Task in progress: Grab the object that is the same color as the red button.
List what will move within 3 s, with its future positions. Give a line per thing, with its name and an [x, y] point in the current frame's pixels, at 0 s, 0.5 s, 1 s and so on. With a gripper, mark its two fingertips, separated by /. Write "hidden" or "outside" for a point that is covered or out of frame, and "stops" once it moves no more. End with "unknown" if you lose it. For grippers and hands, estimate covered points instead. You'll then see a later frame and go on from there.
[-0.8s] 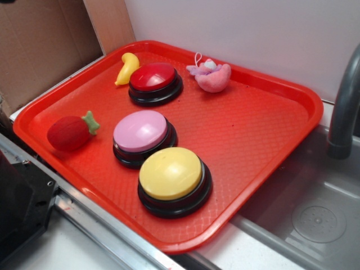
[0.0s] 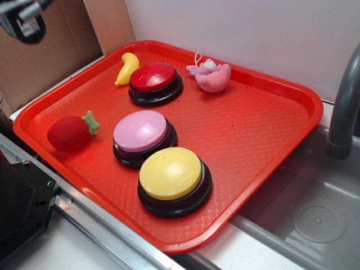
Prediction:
red plush strawberry: [72, 133] [72, 133] [72, 133] [72, 132] [70, 131] [75, 124] [92, 75]
robot's right gripper: [11, 25]/[37, 38] [46, 82]/[72, 100] [54, 115]/[78, 134] [58, 129]/[82, 151] [63, 133]/[86, 152] [67, 131]/[85, 143] [85, 89]/[103, 94]

